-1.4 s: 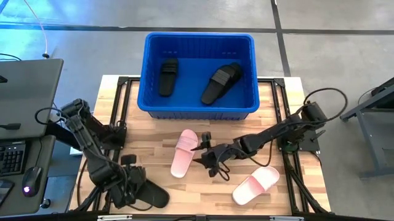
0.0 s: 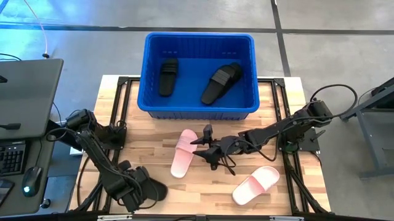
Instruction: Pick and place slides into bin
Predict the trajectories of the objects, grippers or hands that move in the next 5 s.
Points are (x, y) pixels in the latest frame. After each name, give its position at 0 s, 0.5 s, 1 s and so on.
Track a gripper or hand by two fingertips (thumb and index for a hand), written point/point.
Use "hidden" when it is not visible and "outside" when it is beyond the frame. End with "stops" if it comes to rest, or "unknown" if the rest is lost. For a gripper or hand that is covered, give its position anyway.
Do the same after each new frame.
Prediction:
black slide sandal: (145, 186) (140, 182) (136, 178) (140, 179) (161, 160) (181, 114) (188, 82) (187, 72) (182, 76) (178, 81) (179, 82)
hand on the left: outside outside outside outside outside outside (145, 207)/(148, 195) (144, 206)/(145, 193) (141, 203)/(140, 190) (139, 200)/(136, 188) outside
robot's left gripper: (133, 180)/(135, 185) (125, 175)/(128, 180) (117, 171)/(120, 174) (128, 171)/(128, 171) (164, 157)/(164, 158) (172, 81)/(172, 81) (189, 60)/(189, 60) (179, 61)/(179, 61) (177, 63)/(177, 66) (180, 67)/(180, 75) (190, 64)/(189, 73)
robot's right gripper: (192, 153)/(190, 144) (194, 156)/(192, 147) (194, 157)/(192, 148) (193, 150)/(191, 141) (202, 141)/(205, 132) (220, 140)/(224, 131) (220, 140)/(225, 131) (222, 139)/(227, 131) (221, 142)/(226, 133) (219, 135)/(224, 127) (217, 134)/(221, 126)

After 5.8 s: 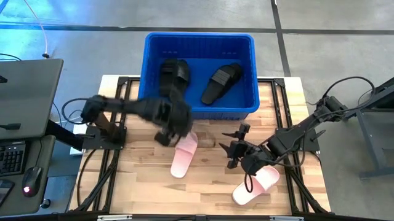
pink slide sandal: (184, 153) (184, 153) (184, 153) (184, 153) (184, 153) (184, 153) (184, 154) (183, 151) (188, 121) (196, 90) (215, 82)
robot's left gripper: (182, 120)/(178, 127) (181, 155)/(177, 161) (180, 153)/(178, 159) (174, 145)/(173, 152) (177, 149)/(177, 156) (187, 149)/(186, 155) (188, 143)/(188, 147) (183, 147)/(183, 148) (182, 110)/(182, 111) (198, 82)/(198, 82) (222, 73)/(222, 73)
robot's right gripper: (219, 143)/(222, 134) (233, 166)/(235, 157) (201, 161)/(203, 152) (188, 154)/(190, 146) (195, 159)/(196, 150) (205, 158)/(207, 150) (206, 158)/(208, 149) (210, 156)/(212, 147) (214, 166)/(216, 158) (210, 164)/(212, 155) (217, 161)/(219, 153)

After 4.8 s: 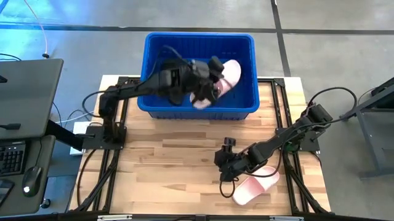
pink slide sandal: (216, 84) (213, 78) (212, 85) (213, 88) (214, 90) stops
pink slide sandal: (256, 185) (256, 185) (256, 185) (256, 185) (256, 185) (256, 185) (257, 184) (262, 181) (253, 176) (221, 156) (208, 98)
hand on the left: outside (185, 205)/(191, 194) (188, 204)/(197, 194) (188, 209)/(196, 197) (190, 215)/(197, 204) (194, 220)/(201, 213) (194, 220)/(201, 214) outside outside outside outside
robot's left gripper: (222, 76)/(222, 76) (219, 71)/(219, 71) (220, 82)/(218, 82) (218, 85)/(212, 90) (224, 78)/(217, 84) (231, 64)/(227, 72) (230, 66)/(226, 73) (225, 67)/(222, 74) (214, 72)/(211, 77) (191, 48)/(191, 55) (164, 33)/(167, 40)
robot's right gripper: (215, 163)/(215, 154) (222, 161)/(226, 153) (228, 163)/(233, 156) (239, 182)/(244, 177) (251, 195)/(258, 190) (256, 189)/(263, 184) (259, 186)/(266, 181) (269, 177)/(274, 173) (264, 174)/(264, 174) (223, 149)/(223, 149) (217, 81)/(217, 81)

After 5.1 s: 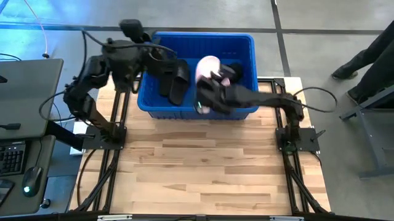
pink slide sandal: (207, 84) (179, 75) (180, 77) (177, 78) (173, 81) (169, 76) (161, 86) (164, 87) stops
hand on the right: outside (198, 218)/(202, 211) (200, 213)/(204, 203) (192, 215)/(196, 206) (196, 213)/(201, 204) (190, 209)/(195, 200) (188, 210)/(192, 201) outside outside (243, 209)/(250, 197) (244, 217)/(250, 207)
robot's left gripper: (156, 29)/(159, 36) (148, 32)/(151, 39) (149, 41)/(151, 48) (146, 45)/(148, 51) (150, 48)/(151, 55) (150, 48)/(151, 55) (149, 49)/(151, 56) (153, 57)/(154, 63) (155, 60)/(156, 67) stops
robot's right gripper: (212, 74)/(212, 74) (181, 64)/(181, 64) (179, 70)/(182, 65) (169, 73)/(173, 64) (176, 71)/(181, 64) (174, 70)/(178, 63) (170, 69)/(173, 63) (186, 80)/(189, 74) (211, 83)/(215, 77) (221, 68)/(225, 64) (217, 56)/(222, 51)

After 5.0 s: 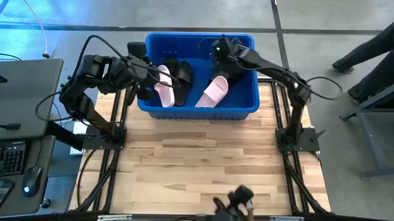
pink slide sandal: (212, 94) (213, 95) (222, 93) (229, 96) (228, 107) stops
black slide sandal: (219, 85) (220, 85) (224, 82) (228, 86) (229, 94) stops
robot's left gripper: (157, 63)/(158, 69) (159, 65)/(160, 72) (169, 70)/(168, 76) (169, 70)/(169, 77) (169, 70)/(169, 76) (159, 64)/(160, 71) (124, 71)/(125, 77) (121, 93)/(122, 95) (122, 105)/(123, 108) (131, 113)/(131, 117) (147, 121)/(146, 125)
robot's right gripper: (217, 56)/(222, 51) (224, 82)/(228, 77) (237, 81)/(241, 76) (212, 98)/(214, 94) (203, 109)/(205, 104) (198, 81)/(200, 75) (236, 95)/(238, 90) (240, 117)/(240, 112) (253, 127)/(251, 122) (253, 132)/(251, 127) (252, 133)/(250, 128)

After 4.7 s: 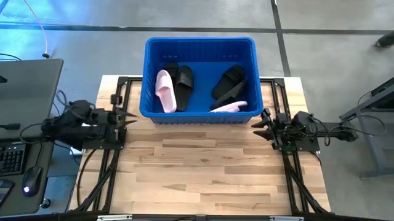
robot's left gripper: (137, 117)/(136, 121) (150, 122)/(149, 125) (154, 124)/(154, 127) stops

